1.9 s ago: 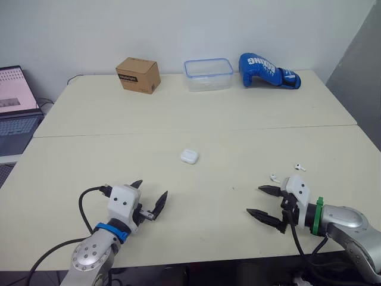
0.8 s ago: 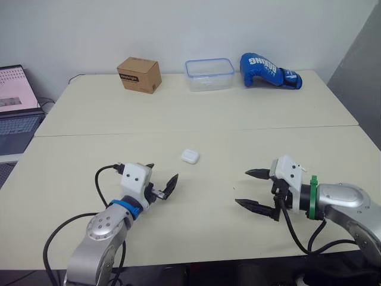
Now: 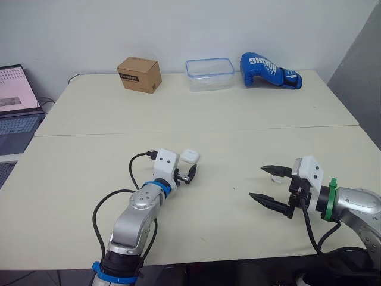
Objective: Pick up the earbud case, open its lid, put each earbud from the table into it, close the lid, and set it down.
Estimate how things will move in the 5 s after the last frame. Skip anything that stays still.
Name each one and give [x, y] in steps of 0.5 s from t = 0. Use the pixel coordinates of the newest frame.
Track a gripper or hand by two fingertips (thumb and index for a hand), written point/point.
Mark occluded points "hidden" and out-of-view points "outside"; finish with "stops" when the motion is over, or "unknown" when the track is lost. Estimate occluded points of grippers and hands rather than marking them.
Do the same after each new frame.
white earbud case: [190, 157] [192, 156] [192, 156] [193, 156] [193, 157] [191, 159] [192, 158] [198, 155] [202, 152] [206, 152] [209, 154]
left gripper: [176, 157]/[196, 164] [180, 157]/[200, 163] [182, 154]/[202, 161] [185, 154]/[201, 159] [187, 155]/[204, 160] [184, 156]/[200, 161] [186, 153]/[199, 163] [197, 144]/[205, 164] [203, 139]/[208, 164] [207, 139]/[209, 166] [210, 141]/[214, 167]
right gripper: [260, 167]/[249, 193] [261, 161]/[246, 185] [258, 160]/[245, 185] [257, 161]/[243, 185] [257, 161]/[243, 186] [256, 160]/[242, 184] [244, 159]/[233, 177] [219, 156]/[213, 159] [206, 157]/[203, 155] [203, 159]/[199, 161] [207, 158]/[204, 159]

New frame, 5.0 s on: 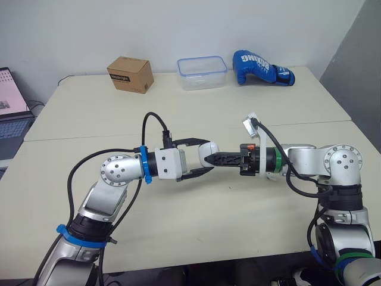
white earbud case: [209, 154] [205, 160] [211, 173] [211, 173] [205, 171] [203, 170] [203, 171] [203, 173] [204, 174] [198, 168] [196, 160]
left gripper: [210, 141]/[214, 167] [210, 145]/[214, 176] [187, 157]/[193, 185] [192, 158]/[197, 180] [196, 161]/[199, 181] [198, 164]/[200, 178] [198, 165]/[201, 177] [198, 167]/[201, 178] [198, 169]/[201, 180] [194, 164]/[197, 174] [192, 159]/[195, 168]
right gripper: [207, 158]/[204, 159] [204, 163]/[201, 164] [211, 171]/[208, 179] [214, 169]/[209, 180] [209, 166]/[204, 178] [207, 165]/[202, 177] [206, 165]/[202, 179] [205, 165]/[201, 181] [204, 165]/[201, 183] [209, 152]/[204, 169] [211, 145]/[206, 160]

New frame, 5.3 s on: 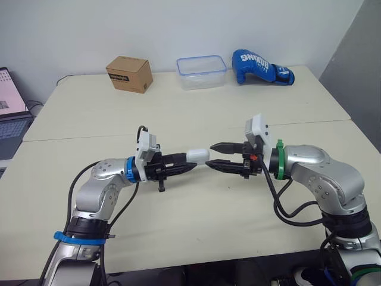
white earbud case: [198, 157] [201, 159] [201, 162] [199, 152] [200, 146] [203, 148] [204, 149] [204, 150] [204, 150] [206, 152] [206, 153]
white earbud: hidden hidden [271, 176] [271, 176] [271, 176] [271, 176] [271, 176] [271, 176] [270, 177] [268, 183] [267, 189]
left gripper: [194, 155]/[197, 164] [197, 158]/[200, 167] [197, 163]/[201, 172] [195, 153]/[199, 161] [196, 148]/[200, 156] [199, 150]/[203, 158] [200, 151]/[203, 159] [201, 152]/[204, 160] [201, 152]/[204, 160] [202, 154]/[205, 162] [203, 155]/[206, 164]
right gripper: [210, 147]/[205, 163] [205, 149]/[199, 163] [205, 141]/[199, 154] [234, 141]/[229, 155] [258, 151]/[254, 165] [268, 162]/[264, 174] [267, 166]/[264, 178] [266, 168]/[263, 181] [265, 172]/[264, 181] [263, 180]/[263, 186] [261, 187]/[263, 194]

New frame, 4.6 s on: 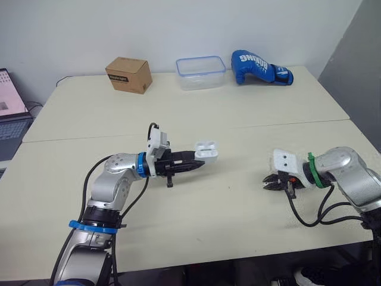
white earbud: [267, 184] [267, 190] [268, 190] [268, 190] hidden hidden hidden hidden hidden [238, 169] [213, 147]
right gripper: [263, 181]/[263, 188] [261, 189]/[263, 195] [264, 187]/[268, 200] [266, 185]/[271, 202] [265, 184]/[270, 199] [264, 186]/[269, 199] [264, 189]/[267, 196] [265, 190]/[268, 196] [261, 188]/[263, 193] [235, 166]/[234, 173] [213, 143]/[208, 149]

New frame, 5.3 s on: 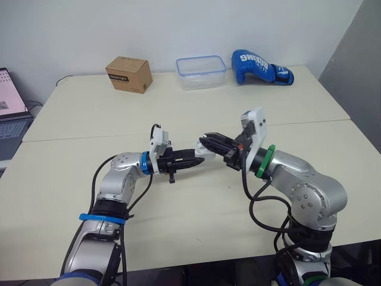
white earbud case: [205, 149] [207, 146] [208, 142] [209, 139] [208, 137] [205, 139] [201, 147] [198, 152] stops
white earbud: [203, 138] [200, 138] [202, 137] [204, 136] [204, 137] [201, 139] [196, 147] [193, 152] stops
left gripper: [202, 151]/[205, 159] [203, 148]/[206, 156] [205, 145]/[209, 152] [206, 142]/[209, 149] [204, 140]/[207, 147] [201, 141]/[204, 148] [196, 149]/[200, 157] [194, 154]/[197, 162] stops
right gripper: [204, 134]/[199, 139] [201, 135]/[195, 140] [202, 134]/[197, 139] [206, 134]/[198, 140] [215, 134]/[203, 146] [237, 133]/[232, 151] [272, 148]/[266, 161] [294, 152]/[288, 166] [294, 156]/[290, 170] [293, 158]/[290, 169] [292, 160]/[289, 167]

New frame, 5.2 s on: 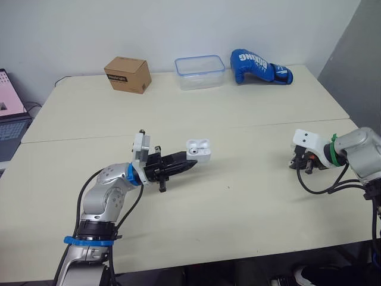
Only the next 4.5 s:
white earbud: [293, 164] [279, 178] [273, 179] [274, 181] [275, 184] hidden hidden hidden hidden hidden
right gripper: [292, 160]/[289, 167] [276, 173]/[277, 182] [270, 175]/[271, 184] [271, 174]/[274, 186] [272, 174]/[277, 189] [271, 177]/[276, 193] [269, 179]/[274, 193] [269, 180]/[273, 190] [270, 181]/[272, 188] [271, 183]/[274, 189]
human hand: outside outside [372, 250]/[361, 259] [370, 257]/[358, 264] [369, 262]/[355, 268] outside outside outside outside outside

